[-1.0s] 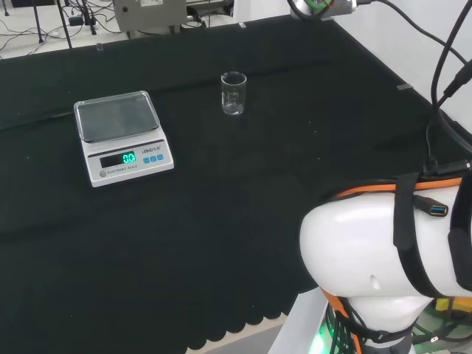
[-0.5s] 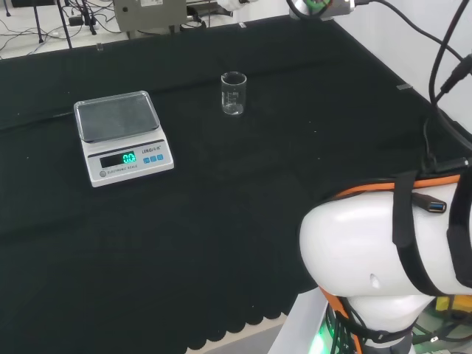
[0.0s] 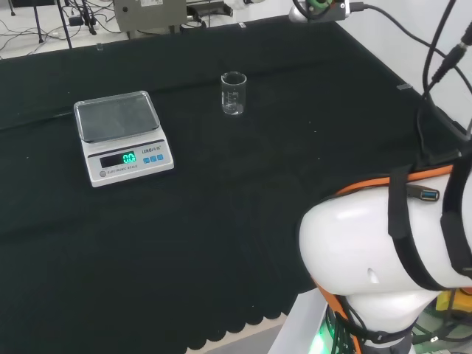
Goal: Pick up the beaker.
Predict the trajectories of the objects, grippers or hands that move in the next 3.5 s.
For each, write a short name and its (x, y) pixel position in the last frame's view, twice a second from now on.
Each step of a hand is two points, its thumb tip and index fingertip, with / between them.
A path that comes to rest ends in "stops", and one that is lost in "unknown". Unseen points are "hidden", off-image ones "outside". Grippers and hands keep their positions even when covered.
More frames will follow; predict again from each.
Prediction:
robot hand: outside (230, 24)/(244, 13) (231, 36)/(247, 15) (234, 53)/(249, 25) (237, 70)/(251, 36) (228, 76)/(240, 40) (214, 80)/(222, 44) (209, 88)/(216, 56)

